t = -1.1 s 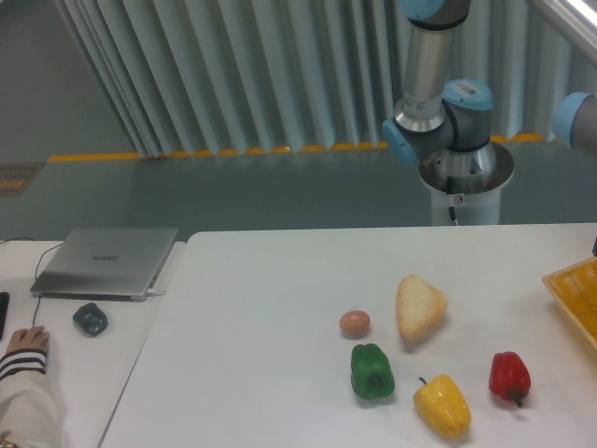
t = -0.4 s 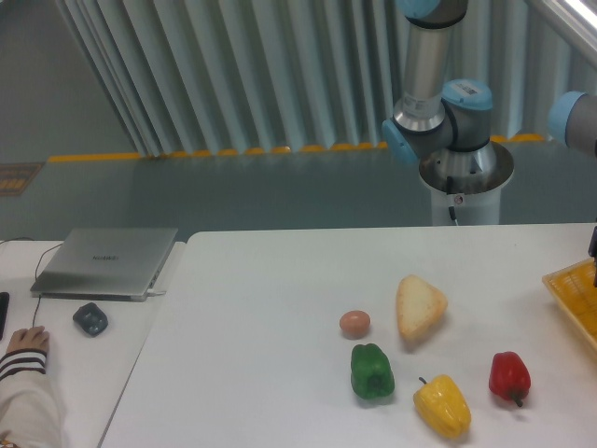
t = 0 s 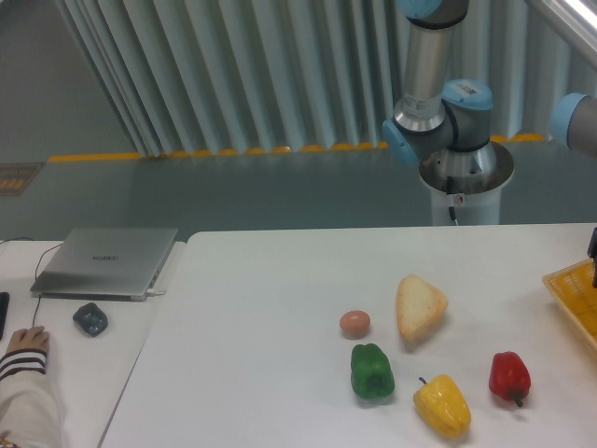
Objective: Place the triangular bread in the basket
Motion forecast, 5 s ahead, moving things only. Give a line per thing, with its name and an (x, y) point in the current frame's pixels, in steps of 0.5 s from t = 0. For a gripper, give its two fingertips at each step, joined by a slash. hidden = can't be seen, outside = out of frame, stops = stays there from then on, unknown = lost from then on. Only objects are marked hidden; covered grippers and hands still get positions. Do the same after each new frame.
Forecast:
gripper: outside outside/(595, 288) (584, 331)/(537, 300) (528, 323)/(482, 298) (514, 321)/(472, 295) (478, 331)/(441, 304) (475, 330)/(439, 301) (460, 326)/(424, 298) (426, 332)/(390, 305) (420, 333)/(398, 317) (413, 324)/(409, 321)

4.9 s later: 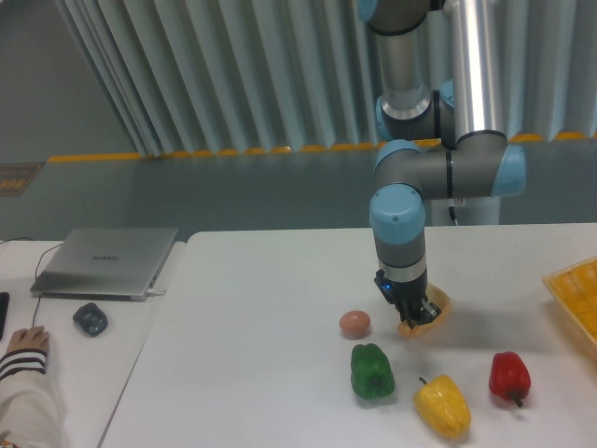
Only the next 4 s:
triangular bread: (425, 310) (451, 294) (507, 283) hidden hidden hidden hidden hidden hidden
gripper: (413, 324)/(408, 321) (421, 306)/(418, 303) (492, 295)/(488, 291) (569, 291)/(565, 287) outside outside outside outside/(568, 276) (545, 305)/(517, 270)

